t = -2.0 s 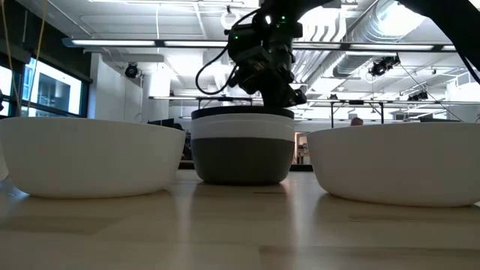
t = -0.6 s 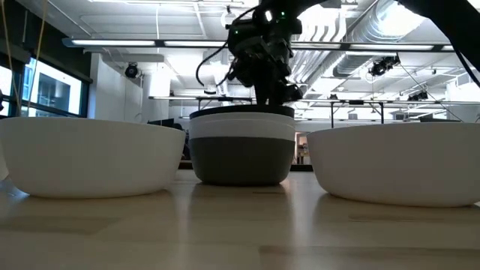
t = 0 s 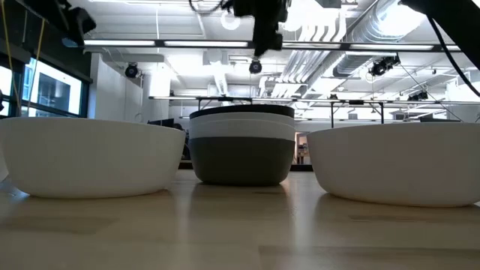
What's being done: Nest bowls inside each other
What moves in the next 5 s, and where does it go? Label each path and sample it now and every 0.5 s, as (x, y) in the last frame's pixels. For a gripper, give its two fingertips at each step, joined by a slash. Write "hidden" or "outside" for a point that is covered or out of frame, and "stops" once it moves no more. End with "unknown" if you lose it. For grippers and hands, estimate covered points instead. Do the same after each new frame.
white bowl: (0, 156) (0, 156) (0, 156) (0, 156) (0, 156) (0, 156) (0, 154) (16, 119) (51, 45) (144, 56) (175, 74)
white bowl: (90, 157) (90, 157) (90, 157) (90, 157) (90, 157) (96, 158) (126, 158) (127, 158) stops
robot's left gripper: (81, 44)/(65, 31) (52, 84)/(37, 73) (35, 104)/(19, 91) (22, 105)/outside (13, 135)/outside (5, 140)/outside outside (20, 118)/(20, 118) (82, 67)/(82, 67) (155, 65)/(155, 65) (222, 78)/(222, 78)
robot's right gripper: (258, 44)/(258, 56) outside/(257, 9) outside outside outside outside outside outside outside outside outside

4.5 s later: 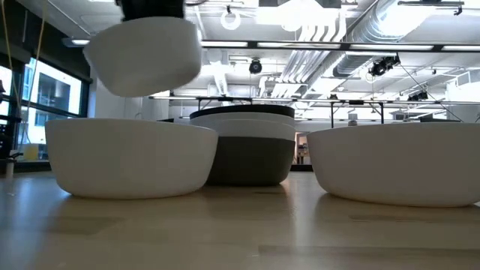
black bowl: (241, 132) (241, 132) (240, 132) (239, 132) (240, 129) (240, 126) (242, 123) (245, 121) stops
white bowl: (144, 56) (175, 74) (206, 91) (238, 109) (238, 109) (239, 109) (241, 112) (245, 116) stops
robot's left gripper: (155, 65)/(155, 65) (222, 78)/(222, 78) (239, 105)/(239, 105) (234, 112)/(234, 112) (232, 113)/(232, 113) (230, 134)/(230, 134) (239, 117)/(239, 117) (240, 119)/(240, 118) (230, 112)/(229, 105) (210, 52)/(209, 42) (182, 5)/outside

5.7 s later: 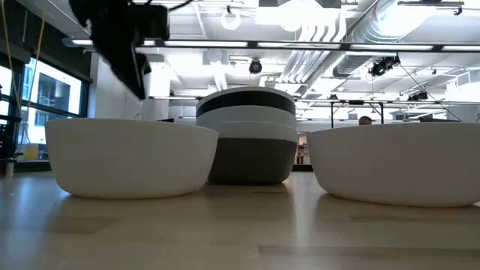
white bowl: (131, 158) (131, 158) (131, 158) (96, 127) (110, 117) (166, 71) (218, 61) (242, 95) (245, 108) (247, 107) (249, 103)
robot's left gripper: (143, 97)/(136, 87) (134, 115)/(130, 104) (128, 146)/(126, 137) (131, 144)/(130, 143) (133, 132)/(133, 132) (166, 70)/(166, 70) (211, 66)/(211, 66) (235, 97)/(235, 97) (235, 108)/(235, 108) (238, 107)/(238, 107) (244, 124)/(244, 124)

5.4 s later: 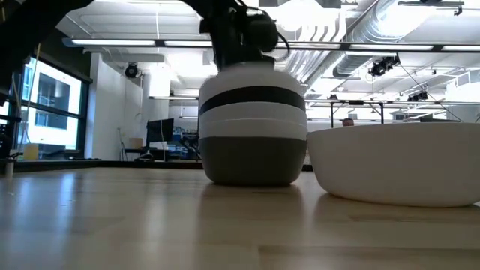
robot's left gripper: (242, 123)/(242, 123) (243, 116)/(243, 116) (245, 116)/(246, 109) (242, 102)/(244, 94) (250, 69)/(248, 61) (264, 75)/(264, 75) (233, 27)/(230, 18) outside outside outside outside
robot's right gripper: outside outside outside outside outside outside (421, 10)/(411, 25) (396, 61)/(395, 77) (406, 87)/(397, 101) (404, 137)/(399, 145) (407, 134)/(400, 145)

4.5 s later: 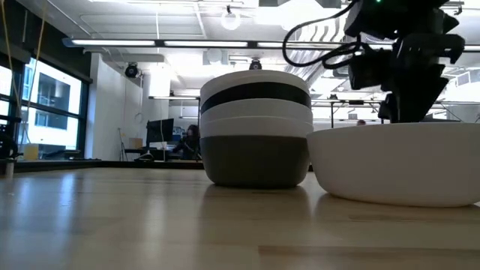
white bowl: (405, 164) (409, 164) (411, 164) (429, 147) (431, 120) (399, 66) (330, 17) (275, 43) (260, 73) (257, 90) (257, 92)
robot's right gripper: (404, 137)/(399, 145) (407, 134)/(400, 145) (403, 125)/(397, 139) (408, 146)/(402, 155) (401, 151)/(401, 151) (375, 104)/(375, 104) (328, 35)/(328, 35) (283, 59)/(283, 59) (274, 88)/(274, 88) (272, 100)/(272, 100) (273, 104)/(274, 104)

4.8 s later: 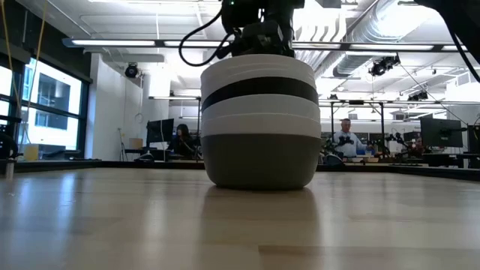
gray bowl: hidden hidden hidden hidden hidden hidden hidden hidden (468, 152) (444, 128) (391, 39)
robot's right gripper: (273, 104)/(273, 104) (271, 99)/(275, 105) (302, 58)/(305, 71) (396, 24)/(388, 43) outside outside outside outside outside (448, 118)/(448, 118) (403, 55)/(403, 55)

